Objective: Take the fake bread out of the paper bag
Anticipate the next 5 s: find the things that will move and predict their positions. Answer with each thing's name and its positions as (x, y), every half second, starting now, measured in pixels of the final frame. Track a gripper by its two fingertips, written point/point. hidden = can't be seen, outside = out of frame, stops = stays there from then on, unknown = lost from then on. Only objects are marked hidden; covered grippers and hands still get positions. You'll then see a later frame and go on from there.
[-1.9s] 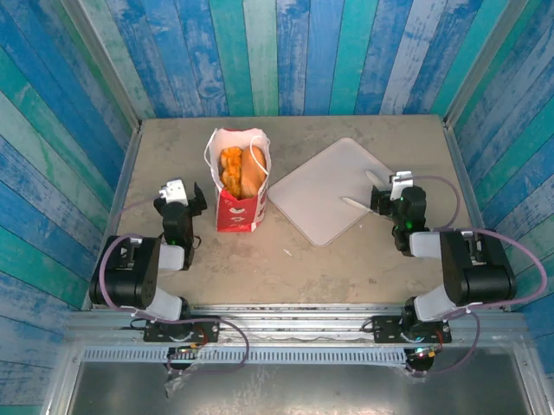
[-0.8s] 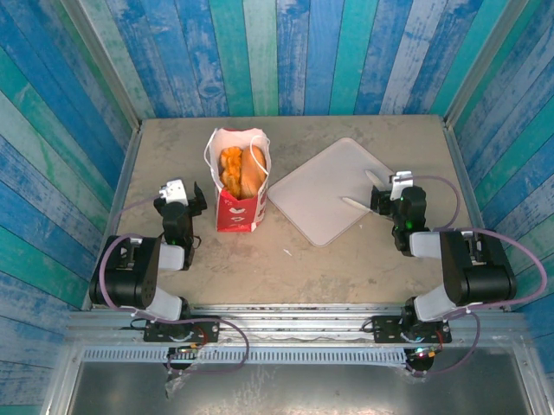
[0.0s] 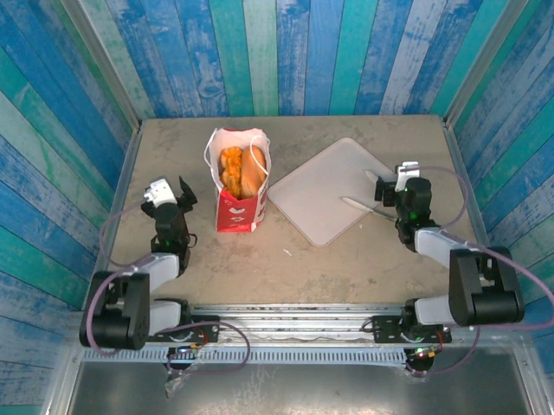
red and white paper bag: (240, 179) (240, 179) (240, 179) (240, 179) (239, 178) (239, 179) (240, 179) (240, 179) (240, 179) (236, 178) (232, 170)
robot's left gripper: (151, 190)/(179, 178) (124, 165)/(150, 145) (141, 137)/(171, 123) (166, 154)/(195, 143) (197, 160)/(222, 153) (197, 158)/(225, 151) (187, 161)/(217, 155) (198, 165)/(226, 159) (203, 165)/(221, 160) (209, 157)/(213, 156) (211, 146)/(211, 146)
robot's right gripper: (380, 179)/(412, 177) (366, 163)/(397, 164) (318, 177)/(345, 176) (290, 190)/(309, 189) (280, 198)/(297, 196) (276, 199)/(293, 196) (276, 198)/(293, 196) (275, 197)/(291, 195) (273, 198)/(290, 195) (265, 204)/(281, 200) (256, 199)/(270, 196)

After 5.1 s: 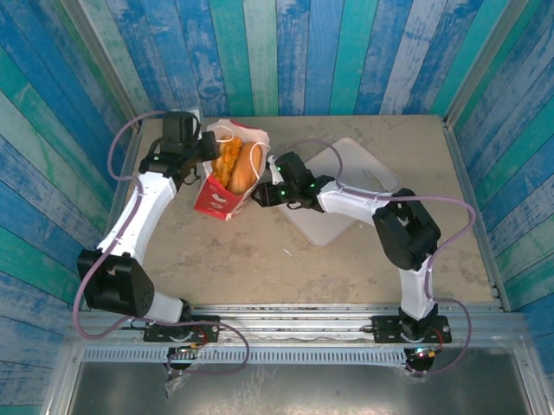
red and white paper bag: (231, 169) (233, 160) (235, 151) (238, 151) (242, 151) stops
braided bread: (225, 162) (226, 156) (227, 150) (231, 150) (234, 150) stops
pale plastic tray: (333, 192) (333, 192) (333, 192) (333, 192) (333, 191) (333, 187) (335, 176) stops
white-tipped metal tongs: (379, 201) (379, 201) (379, 201) (379, 201) (379, 200) (377, 200) (371, 200) (370, 201) stops
robot's left gripper: (210, 141)/(210, 141) (211, 128)/(211, 128) (219, 126)/(219, 126) (228, 127)/(229, 127) (233, 126)/(233, 126) stops
robot's right gripper: (253, 196)/(267, 193) (254, 189)/(268, 186) (293, 196)/(307, 193) (333, 232)/(347, 230) (336, 250)/(348, 249) (323, 242)/(334, 241) (307, 218)/(317, 218) (311, 207)/(328, 206) (355, 211)/(386, 212) (360, 217)/(389, 217) (356, 211)/(383, 209)

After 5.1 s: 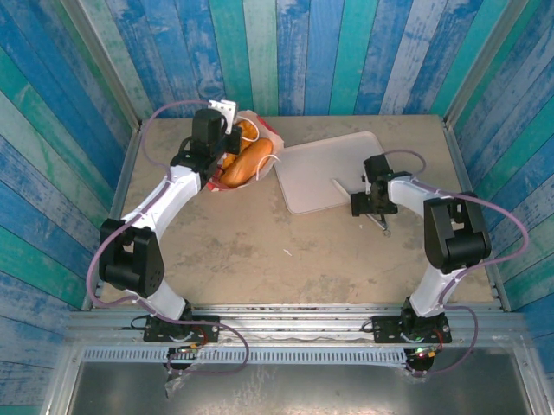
red and white paper bag: (244, 152) (244, 152) (244, 152) (244, 152) (245, 153) (247, 155) (251, 159) (254, 161) (258, 164) (257, 167) (255, 168)
smooth bread loaf: (248, 163) (248, 163) (248, 163) (248, 163) (248, 163) (251, 165) (256, 168) (259, 170) (264, 171) (270, 173) (272, 173)
braided bread: (235, 150) (235, 150) (235, 150) (235, 150) (236, 150) (239, 152) (244, 154) (247, 155) (253, 158) (258, 160) (260, 162)
white-tipped metal tongs: (366, 200) (354, 204) (338, 216) (337, 211) (339, 201) (336, 186) (331, 174) (330, 174) (326, 176) (318, 186) (311, 192)
robot's left gripper: (233, 126)/(233, 126) (233, 126)/(233, 126) (233, 126)/(233, 126) (233, 127)/(233, 127) (233, 127)/(234, 127) (235, 132)/(235, 132) (243, 134)/(243, 134) (250, 136)/(250, 136) (258, 139)/(258, 139) (267, 145)/(267, 145) (269, 147)/(269, 147)
robot's right gripper: (355, 211)/(381, 209) (351, 217)/(368, 215) (335, 231)/(354, 228) (331, 223)/(352, 222) (335, 221)/(344, 220) (335, 193)/(341, 193) (328, 183)/(335, 183) (329, 184)/(335, 184) (329, 183)/(335, 184) (315, 198)/(321, 200) (308, 200)/(315, 203)

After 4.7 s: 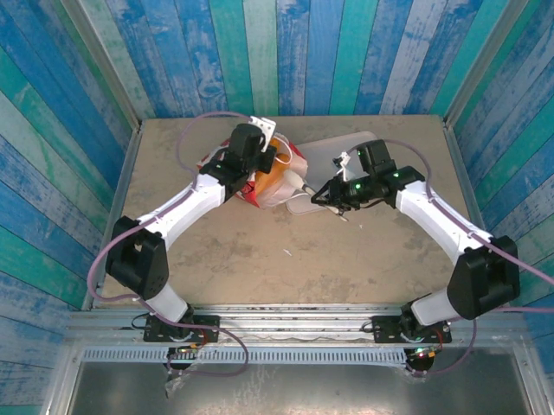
smooth bread loaf: (271, 173) (272, 173) (273, 173) (274, 173) (274, 173) (274, 172) (283, 172) (304, 169) (340, 162) (372, 158) (386, 160)
white-tipped metal tongs: (314, 193) (309, 192) (305, 191) (302, 189) (300, 188) (301, 186) (315, 189) (338, 189) (367, 182) (390, 175) (397, 170)
robot's right gripper: (313, 200)/(319, 203) (307, 199)/(315, 203) (305, 197)/(315, 202) (303, 196)/(313, 202) (301, 195)/(309, 199) (301, 194)/(308, 197) (314, 197)/(321, 199) (334, 198)/(342, 199) (371, 183)/(380, 183) (387, 187)/(397, 186) (396, 179)/(406, 177)

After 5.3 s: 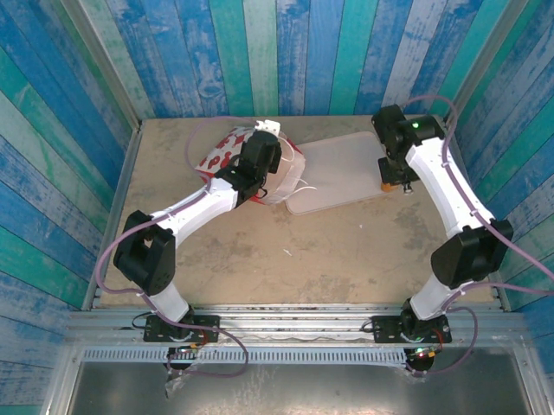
smooth bread loaf: (388, 162) (383, 163) (377, 165) stops
white-tipped metal tongs: (397, 169) (387, 164) (375, 162) (371, 158) (369, 152) (366, 163) (341, 181) (320, 191) (302, 185) (290, 183) (283, 179)
robot's right gripper: (399, 180)/(408, 178) (390, 173)/(399, 170) (375, 170)/(384, 167) (368, 174)/(379, 170) (367, 163)/(378, 159) (361, 170)/(370, 169) (342, 188)/(351, 188) (320, 198)/(327, 200) (299, 189)/(306, 193) (286, 191)/(294, 195) (280, 186)/(288, 191)

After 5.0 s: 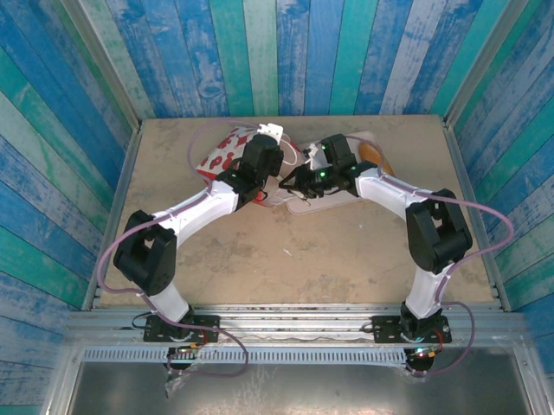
red and white paper bag: (251, 165) (251, 165) (249, 164) (247, 165) (245, 167) (244, 167) (242, 166) (239, 164) (223, 169) stops
braided bread: hidden hidden hidden hidden (274, 168) (291, 162) (330, 144) (348, 153) (321, 164) (310, 158) (309, 156)
white-tipped metal tongs: (283, 179) (279, 178) (278, 176) (284, 184) (298, 195) (316, 192) (352, 183) (366, 186) (341, 190) (327, 181) (325, 180)
robot's left gripper: (268, 146)/(268, 146) (268, 146)/(268, 146) (268, 147)/(268, 147) (263, 146)/(264, 146) (260, 144)/(260, 144) (258, 143)/(259, 143) (257, 143)/(257, 143) (251, 142)/(251, 142) (238, 147)/(238, 147) stops
robot's right gripper: (280, 186)/(288, 190) (277, 186)/(285, 191) (276, 183)/(280, 187) (282, 193)/(286, 196) (294, 203)/(299, 206) (313, 199)/(317, 202) (349, 188)/(352, 192) (361, 191)/(364, 195) (337, 194)/(340, 198) (325, 184)/(328, 189) (320, 183)/(323, 188)

